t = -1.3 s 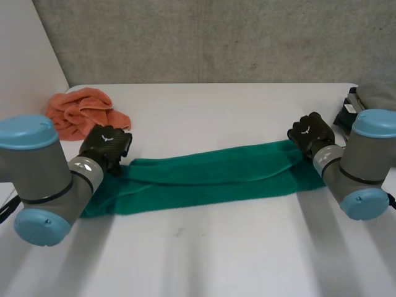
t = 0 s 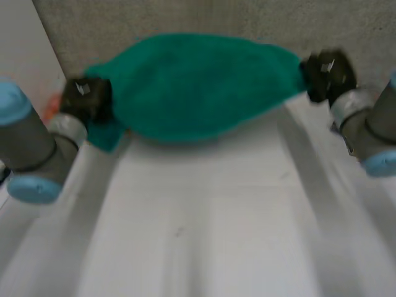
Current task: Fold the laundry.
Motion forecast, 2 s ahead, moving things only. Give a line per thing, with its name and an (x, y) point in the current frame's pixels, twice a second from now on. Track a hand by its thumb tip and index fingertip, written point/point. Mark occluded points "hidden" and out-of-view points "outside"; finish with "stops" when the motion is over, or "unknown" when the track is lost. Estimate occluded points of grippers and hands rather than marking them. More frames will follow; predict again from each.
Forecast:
green towel: (192, 87) (194, 149) (194, 147) (202, 151) (210, 157)
left robot hand: (109, 116)/(110, 109) (110, 189)/(119, 160) (102, 191)/(114, 170) (96, 190)/(106, 175) (92, 191)/(99, 181)
right robot hand: (308, 88)/(302, 75) (307, 156)/(300, 145) (309, 159)/(303, 148) (325, 172)/(316, 162) (341, 186)/(329, 176)

